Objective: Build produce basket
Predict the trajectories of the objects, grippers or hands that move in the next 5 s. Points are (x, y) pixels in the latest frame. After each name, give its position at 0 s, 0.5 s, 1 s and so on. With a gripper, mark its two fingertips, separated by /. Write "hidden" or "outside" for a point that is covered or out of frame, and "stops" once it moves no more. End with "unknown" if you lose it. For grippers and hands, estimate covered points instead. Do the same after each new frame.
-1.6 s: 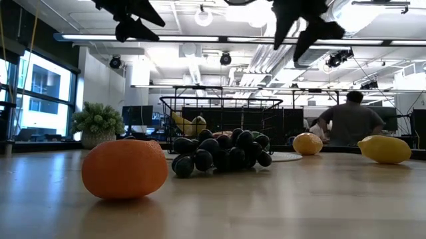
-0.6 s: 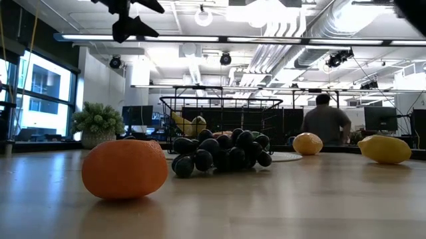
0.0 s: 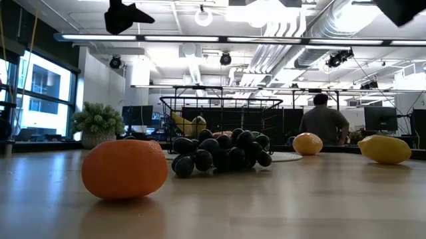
small orange tangerine: hidden hidden hidden hidden (306, 63) (272, 62) (251, 81) (254, 109) (247, 125) (241, 133) (242, 133)
robot's left gripper: (155, 22)/outside (153, 16)/outside (152, 15)/outside (158, 37)/(163, 9) (170, 67)/(180, 45) (179, 83)/(190, 63) (184, 79)/(198, 59) (185, 88)/(201, 68) (204, 115)/(224, 94) (216, 137)/(237, 112) (208, 157)/(230, 138)
robot's right gripper: outside outside outside outside (344, 75)/(347, 78) (262, 59)/(266, 62) (245, 78)/(248, 79) (251, 111)/(254, 112) (251, 112)/(259, 114) (253, 104)/(263, 107) (254, 102)/(264, 105)

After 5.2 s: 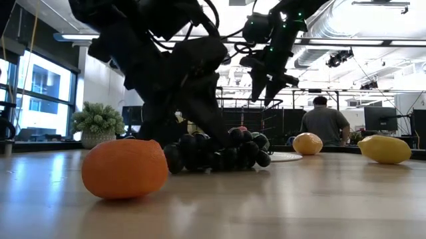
small orange tangerine: (242, 133) (242, 133) (242, 133) hidden (242, 133) (242, 133) (242, 133) (246, 134) (250, 134) (255, 134) (255, 134)
bunch of dark grapes: (216, 151) (215, 150) (217, 140) (226, 105) (229, 79) (219, 95) (209, 112) (210, 115) (211, 119) (212, 122) (212, 122)
black wire basket: (221, 125) (221, 125) (221, 125) (221, 125) (221, 125) (221, 125) (221, 125) (226, 126) (231, 126) (236, 126) (236, 126)
robot's left gripper: (206, 169)/(228, 153) (206, 169)/(213, 167) (211, 158)/(212, 158) (228, 105)/(228, 105) (237, 46)/(237, 46) (217, 67)/(217, 67) (208, 100)/(209, 100) (207, 101)/(213, 97) (209, 100)/(219, 92) (214, 82)/(222, 73) (194, 57)/(202, 50)
robot's right gripper: (254, 102)/(265, 105) (253, 100)/(264, 104) (259, 84)/(269, 89) (263, 64)/(273, 70) (269, 57)/(278, 63) (272, 57)/(280, 63) (272, 58)/(281, 64) (284, 63)/(292, 68) (286, 64)/(293, 69) (298, 65)/(305, 70) (321, 61)/(328, 67)

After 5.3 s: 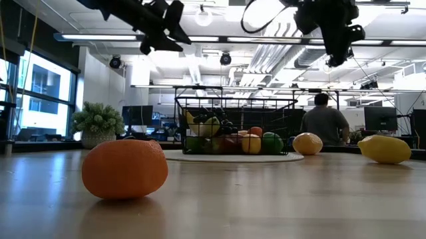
yellow lemon: (385, 149) (385, 149) (386, 149) (388, 150) (370, 134) (309, 87) (270, 79) (262, 108) (263, 128) stops
robot's left gripper: (182, 49)/(190, 43) (179, 48)/(186, 43) (179, 48)/(186, 44) (178, 49)/(186, 43) (177, 51)/(185, 46) (170, 64)/(178, 60) (174, 63)/(182, 58) (184, 55)/(191, 45) (181, 54)/(186, 41) (177, 59)/(187, 37) (185, 29)/(185, 1)
robot's right gripper: (331, 55)/(339, 64) (355, 82)/(363, 87) (379, 126)/(384, 126) (386, 151)/(389, 150) (389, 145)/(389, 147) (312, 84)/(312, 90) (264, 71)/(266, 75) (261, 105)/(262, 107) (261, 106)/(265, 110) (252, 78)/(260, 85) (246, 63)/(257, 72)

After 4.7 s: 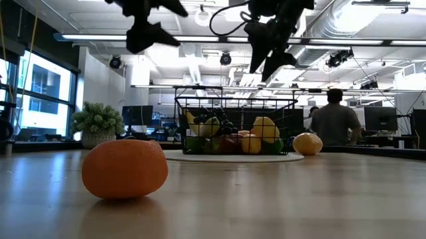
orange mandarin: (124, 169) (124, 169) (124, 169) (124, 169) (124, 169) (128, 169) (161, 134) (194, 99) (227, 64) (226, 73) (229, 84)
robot's left gripper: (180, 46)/(188, 22) (187, 28)/(182, 1) (188, 49)/(177, 25) (187, 93)/(164, 76) (167, 147)/(125, 146) (166, 170)/(133, 178) (179, 158)/(169, 158) (231, 82)/(235, 76) (226, 66)/(231, 63) (224, 69)/(229, 66) (227, 88)/(233, 85)
robot's right gripper: (252, 73)/(262, 80) (243, 57)/(255, 67) (241, 50)/(254, 61) (241, 50)/(254, 60) (242, 50)/(255, 61) (244, 49)/(258, 60) (253, 57)/(267, 64) (261, 69)/(273, 72) (265, 76)/(275, 77) (277, 83)/(286, 83) (285, 86)/(292, 86)

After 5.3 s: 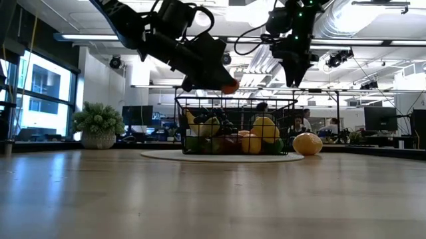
bunch of dark grapes: (212, 122) (212, 122) (212, 122) (212, 122) (212, 122) (212, 122) (212, 122) (210, 122) (202, 123) (201, 127) (201, 127)
yellow lemon: (265, 130) (265, 130) (265, 130) (265, 130) (265, 130) (265, 130) (265, 130) (263, 130) (254, 129) stops
orange mandarin: (230, 86) (237, 127) (238, 135) (238, 135) (238, 135) (238, 135) (238, 135) (236, 135) (226, 135) stops
black wire basket: (236, 126) (236, 126) (236, 126) (236, 126) (236, 126) (236, 126) (236, 126) (233, 126) (223, 125) stops
robot's left gripper: (227, 88)/(234, 84) (226, 89)/(235, 83) (219, 79)/(228, 71) (189, 46)/(198, 42) (169, 29)/(179, 28) (167, 35)/(177, 34) (166, 38)/(176, 37) (163, 31)/(172, 35) (162, 29)/(171, 34) (159, 29)/(169, 35) (158, 24)/(170, 25)
robot's right gripper: (289, 87)/(296, 86) (300, 88)/(306, 87) (309, 87)/(309, 89) (311, 87)/(307, 90) (308, 88)/(304, 91) (303, 82)/(302, 87) (297, 100)/(301, 103) (288, 111)/(297, 112) (278, 110)/(286, 112) (287, 105)/(296, 106) (289, 91)/(298, 93)

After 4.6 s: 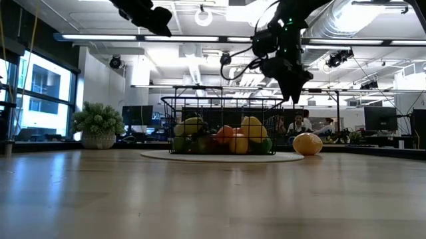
robot's left gripper: (159, 30)/(169, 35) (159, 19)/(170, 20) (160, 11)/(171, 10) (159, 10)/(169, 12) (159, 13)/(168, 15) (159, 13)/(169, 14) (157, 13)/(167, 15) (150, 13)/(162, 16) (148, 14)/(160, 16) (147, 15)/(159, 18) (145, 19)/(157, 23)
robot's right gripper: (287, 101)/(295, 104) (290, 91)/(299, 93) (285, 91)/(294, 93) (289, 89)/(300, 92) (312, 76)/(318, 79) (336, 71)/(342, 75) (344, 84)/(348, 87) (333, 85)/(337, 90) (321, 89)/(320, 87) (316, 100)/(309, 100) (320, 117)/(311, 117)

